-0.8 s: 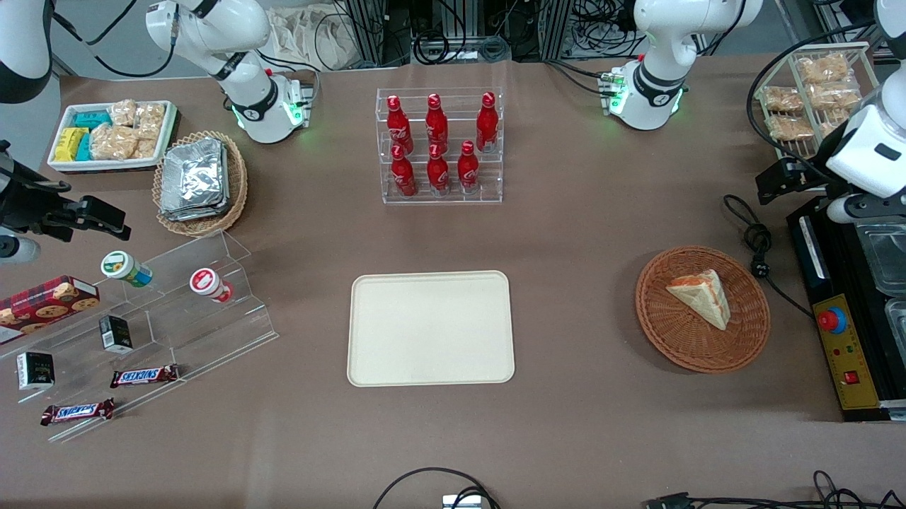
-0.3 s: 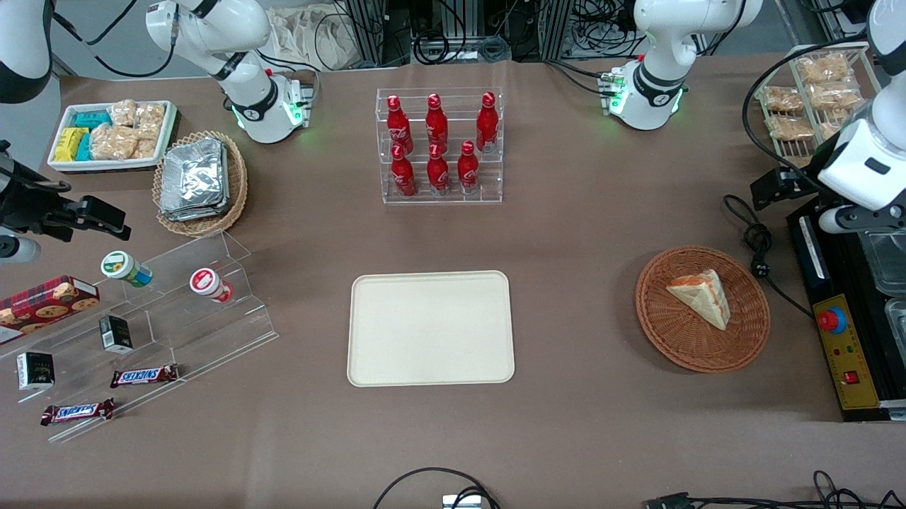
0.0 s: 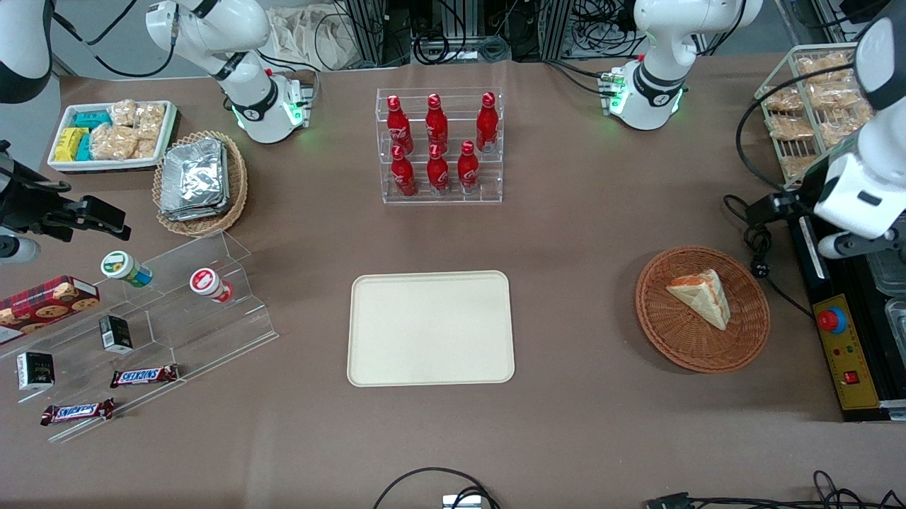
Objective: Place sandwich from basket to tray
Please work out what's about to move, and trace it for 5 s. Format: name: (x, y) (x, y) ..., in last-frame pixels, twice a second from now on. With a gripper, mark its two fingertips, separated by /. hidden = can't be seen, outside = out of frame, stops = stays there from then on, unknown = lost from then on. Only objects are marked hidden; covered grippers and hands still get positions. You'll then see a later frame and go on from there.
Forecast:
triangular sandwich: (704, 297) (704, 297) (704, 297) (704, 297) (704, 297) (704, 297) (703, 298) (706, 301) (709, 297) (700, 293) (667, 299)
gripper: (753, 223)/(809, 211) (730, 257)/(775, 236) (720, 277)/(754, 253) (716, 287)/(743, 262) (702, 297)/(724, 271) (694, 303)/(714, 278) (689, 303)/(704, 285) (696, 300)/(704, 291) (706, 285)/(713, 282) (704, 272)/(712, 272) (670, 270)/(680, 272)

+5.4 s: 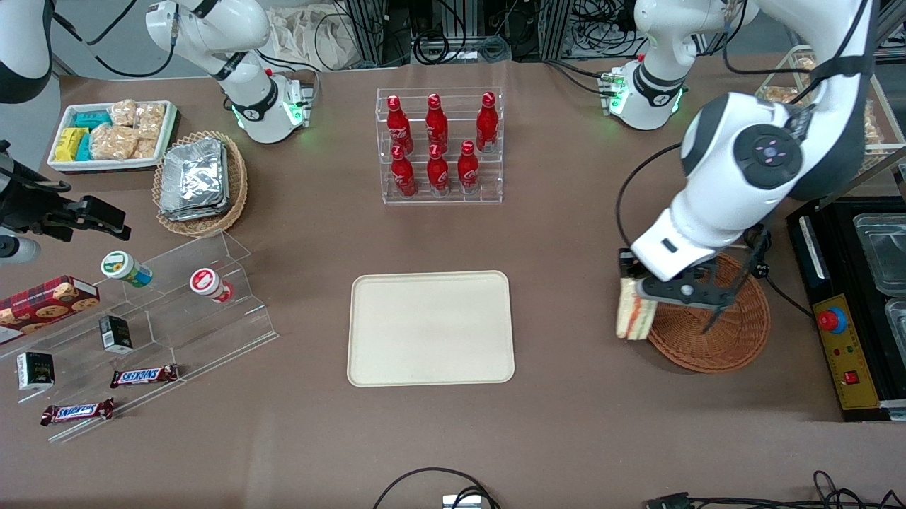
triangular sandwich: (634, 308) (554, 321) (498, 329) (481, 328) stops
gripper: (634, 284)/(643, 285) (547, 297)/(555, 298) (495, 310)/(502, 310) (478, 314)/(485, 314) (474, 313)/(482, 314) (464, 311)/(490, 312) (460, 317)/(500, 314) (503, 327)/(546, 315) (599, 336)/(644, 313) (663, 310)/(712, 288) (734, 272)/(788, 258)

